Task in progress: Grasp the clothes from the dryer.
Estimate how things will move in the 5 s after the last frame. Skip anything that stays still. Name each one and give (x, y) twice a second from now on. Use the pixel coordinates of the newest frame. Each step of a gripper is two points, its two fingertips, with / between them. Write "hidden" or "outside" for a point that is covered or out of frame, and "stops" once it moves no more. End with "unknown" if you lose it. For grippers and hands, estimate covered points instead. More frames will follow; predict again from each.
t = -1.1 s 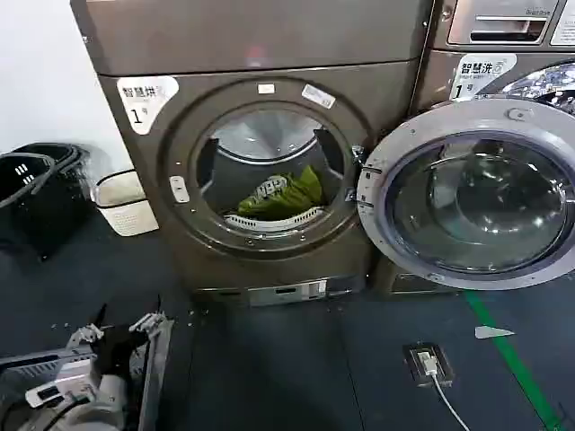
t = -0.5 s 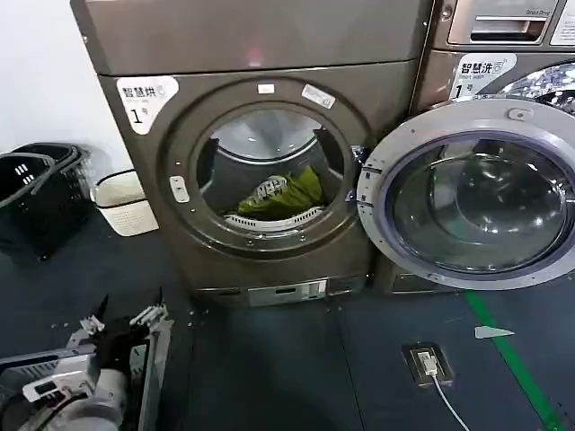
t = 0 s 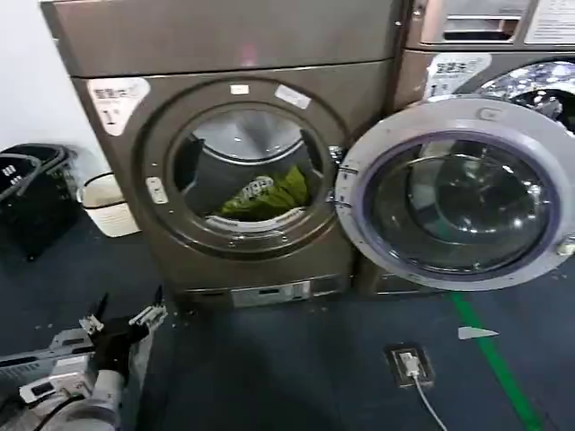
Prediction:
green printed shirt: (267, 199) (254, 200) (236, 201) (225, 201) (223, 203) (224, 213) (221, 224) (219, 233) (219, 240) stops
robot's left gripper: (109, 290)/(151, 284) (109, 291)/(150, 284) (110, 291)/(152, 284) (111, 290)/(153, 283) (113, 285)/(154, 279) (120, 280)/(161, 275) (124, 280)/(165, 276) (127, 281)/(168, 277) (137, 267)/(176, 265) (166, 218)/(198, 217) (189, 184)/(217, 184)

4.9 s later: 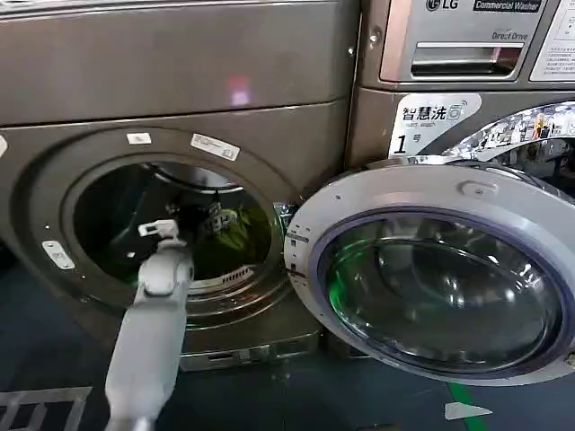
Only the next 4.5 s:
green printed shirt: (219, 240) (219, 240) (219, 240) (219, 240) (219, 240) (220, 240) (223, 239) (230, 233) (233, 221) (210, 236)
robot's left gripper: (186, 190)/(213, 190) (199, 179)/(224, 180) (227, 189)/(246, 201) (223, 231)/(230, 251) (206, 253)/(206, 275) (207, 268)/(207, 268) (233, 241)/(233, 241) (249, 193)/(249, 193) (215, 163)/(215, 163) (184, 184)/(184, 184)

